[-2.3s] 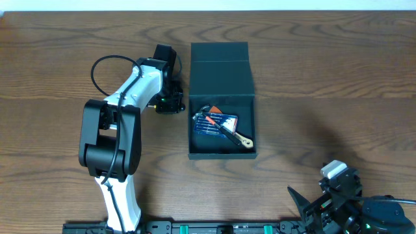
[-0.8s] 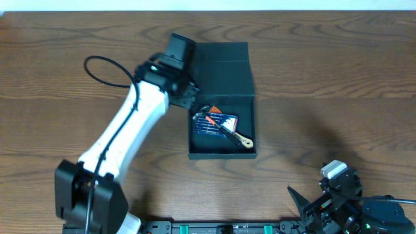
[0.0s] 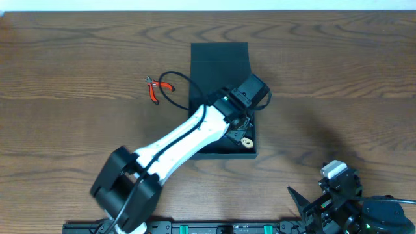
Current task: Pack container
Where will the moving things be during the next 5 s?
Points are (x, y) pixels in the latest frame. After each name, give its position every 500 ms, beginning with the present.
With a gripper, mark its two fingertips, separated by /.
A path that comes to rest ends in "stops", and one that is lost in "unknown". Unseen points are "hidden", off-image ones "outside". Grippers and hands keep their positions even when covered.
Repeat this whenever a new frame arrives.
robot's left gripper: (246, 126)/(248, 123) (250, 125)/(252, 122) (250, 127)/(254, 120) (218, 94)/(232, 62) (134, 84)/(154, 60) (136, 91)/(160, 73) (139, 106)/(162, 92) (135, 108)/(158, 95) (138, 108)/(160, 97) (142, 105)/(155, 98) (147, 101)/(149, 100)

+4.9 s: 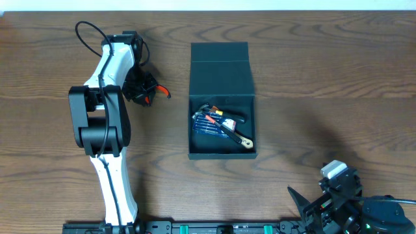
red-handled pliers: (154, 91) (159, 80) (164, 69) (198, 69) (225, 100) hidden hidden hidden (222, 133) stops
robot's left gripper: (146, 102)/(150, 100) (149, 99)/(150, 99) (157, 90)/(158, 89) (190, 77)/(191, 76) (227, 116)/(228, 115) (236, 136)/(237, 135) (230, 146)/(231, 145) (226, 151)/(233, 144) (218, 131)/(229, 120) (184, 118)/(217, 111) (181, 120)/(217, 122)

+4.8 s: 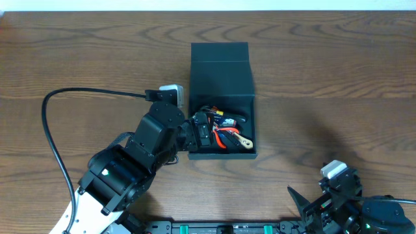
dark teal box with hinged lid: (222, 101) (222, 101) (222, 101) (222, 101) (222, 101) (222, 101) (223, 101) (224, 99) (226, 97) (222, 85) (220, 82)
robot's left gripper: (180, 120)/(216, 120) (182, 120)/(217, 118) (166, 97)/(195, 87) (155, 67)/(156, 67) (164, 85)/(164, 85) (185, 83)/(185, 83) (196, 88)/(196, 87) (199, 81)/(199, 81) (199, 83)/(199, 83) (196, 84)/(196, 84) (189, 75)/(189, 75)
robot's right gripper: (290, 189)/(323, 166) (284, 173)/(318, 152) (263, 116)/(302, 101) (284, 78)/(284, 78) (276, 86)/(276, 86) (259, 93)/(259, 93) (250, 90)/(250, 90) (249, 85)/(249, 85) (250, 78)/(250, 78) (253, 72)/(253, 72) (253, 72)/(253, 72)

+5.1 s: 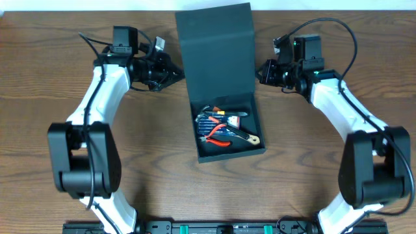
dark teal box with hinged lid: (220, 83) (229, 124) stops
robot's left gripper: (187, 73)/(188, 73) (186, 82)/(186, 81) (179, 92)/(179, 92) (166, 100)/(189, 90) (138, 118)/(171, 120) (129, 170)/(166, 180) (129, 176)/(165, 187) (115, 161)/(156, 172) (100, 152)/(141, 155) (114, 156)/(149, 158) (113, 160)/(147, 160)
robot's right gripper: (253, 72)/(253, 72) (257, 83)/(257, 83) (271, 104)/(271, 104) (264, 117)/(294, 115) (287, 143)/(322, 124) (311, 195)/(351, 171) stops

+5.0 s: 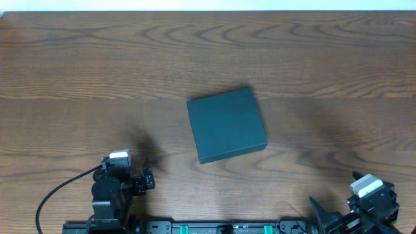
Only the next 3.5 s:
robot's right gripper: (311, 198)/(352, 174) (311, 198)/(352, 174) (313, 176)/(357, 156) (293, 158)/(328, 148) (288, 163)/(320, 156) stops

